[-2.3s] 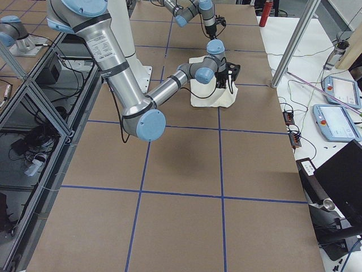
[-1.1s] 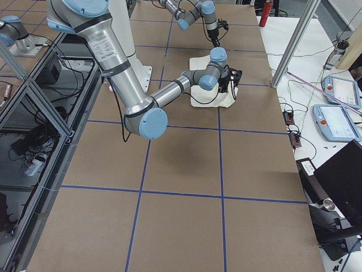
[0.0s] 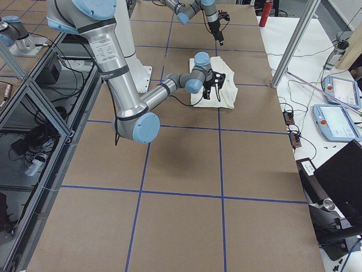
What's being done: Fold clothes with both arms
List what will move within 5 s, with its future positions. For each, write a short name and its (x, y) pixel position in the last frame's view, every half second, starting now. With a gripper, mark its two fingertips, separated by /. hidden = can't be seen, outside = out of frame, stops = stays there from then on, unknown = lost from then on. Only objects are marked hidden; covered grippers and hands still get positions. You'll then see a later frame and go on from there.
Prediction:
cream white shirt: (212, 83) (212, 83) (212, 83) (212, 83) (212, 83) (208, 84) (190, 90) (172, 96) (169, 97) stops
robot's left gripper: (217, 41)/(221, 46) (215, 39)/(220, 43) (214, 37)/(219, 42) (214, 37)/(219, 42) (214, 37)/(219, 42) (214, 37)/(219, 42) (214, 37)/(219, 41) (212, 39)/(217, 43) (202, 46)/(207, 51) (181, 61)/(186, 65) (172, 67)/(177, 72)
robot's right gripper: (214, 87)/(210, 98) (203, 96)/(199, 107) (200, 98)/(197, 108) (198, 99)/(196, 107) (197, 102)/(196, 106) (193, 103)/(193, 103) (165, 102)/(165, 102) (137, 100)/(137, 100) (142, 91)/(140, 97) (164, 74)/(159, 87) (168, 72)/(163, 85)

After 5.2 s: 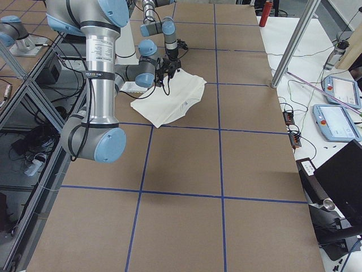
cream white shirt: (169, 97) (169, 97) (170, 96) (181, 91) (193, 86) (198, 84) (203, 82) stops
robot's left gripper: (174, 67)/(179, 72) (176, 69)/(179, 72) (178, 70)/(178, 70) (194, 65)/(194, 65) (217, 64)/(218, 64) (233, 66)/(233, 66) (236, 65)/(237, 66) (227, 54)/(230, 58) (212, 37)/(214, 41) (205, 33)/(206, 37) (204, 34)/(205, 38)
robot's right gripper: (169, 72)/(163, 85) (169, 73)/(164, 86) (169, 73)/(164, 86) (169, 73)/(164, 86) (169, 73)/(164, 86) (171, 73)/(166, 86) (173, 74)/(168, 86) (178, 77)/(174, 89) (182, 76)/(180, 86) (180, 78)/(179, 86) (176, 77)/(177, 85)

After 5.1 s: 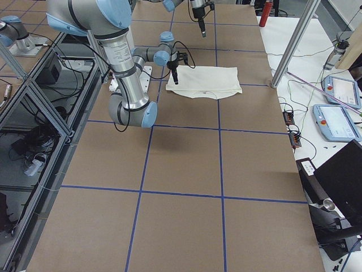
robot's right gripper: (175, 76)/(177, 85) (170, 80)/(173, 86) (168, 83)/(170, 87) (167, 85)/(169, 88) (168, 86)/(168, 87) (168, 86)/(169, 86) (170, 86)/(170, 86) (169, 95)/(169, 95) (170, 95)/(170, 96) (183, 86)/(186, 92) (196, 83)/(199, 90)

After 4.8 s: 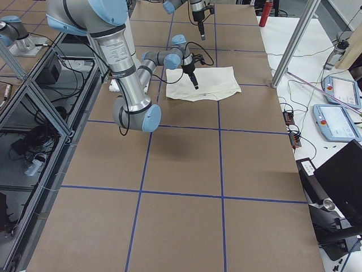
robot's right gripper: (193, 82)/(197, 89) (192, 85)/(196, 92) (186, 89)/(189, 96) (181, 90)/(185, 96) (180, 92)/(184, 98) (182, 93)/(185, 100) (183, 96)/(186, 102) (185, 96)/(188, 102) (191, 102)/(195, 108) (198, 91)/(202, 98) (207, 84)/(211, 92)

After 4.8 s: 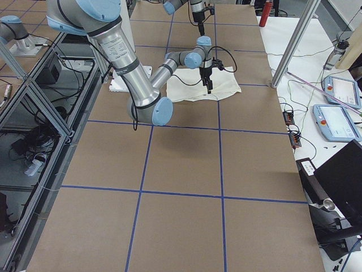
robot's right gripper: (204, 86)/(209, 94) (207, 85)/(212, 92) (204, 88)/(209, 95) (204, 91)/(208, 97) (205, 92)/(209, 99) (206, 94)/(211, 101) (210, 103)/(215, 109) (216, 95)/(221, 102) (224, 82)/(229, 89) (226, 78)/(231, 84) (224, 79)/(228, 84)

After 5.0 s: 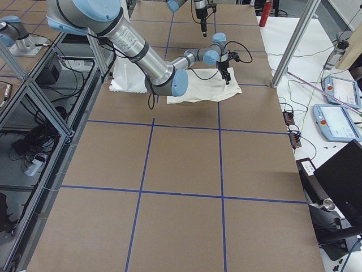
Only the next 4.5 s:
robot's left gripper: (206, 32)/(205, 37) (206, 32)/(205, 38) (205, 33)/(205, 38) (205, 33)/(205, 38) (205, 33)/(205, 38) (205, 33)/(205, 38) (205, 33)/(205, 38) (205, 33)/(205, 38) (205, 34)/(205, 38) (191, 45)/(194, 48)
robot's right gripper: (224, 79)/(228, 84) (226, 82)/(227, 84) (227, 83)/(228, 84) (226, 81)/(229, 84) (226, 83)/(228, 85) (228, 84)/(228, 84) (237, 92)/(237, 92) (243, 102)/(244, 102) (241, 96)/(246, 101) (233, 84)/(238, 92)

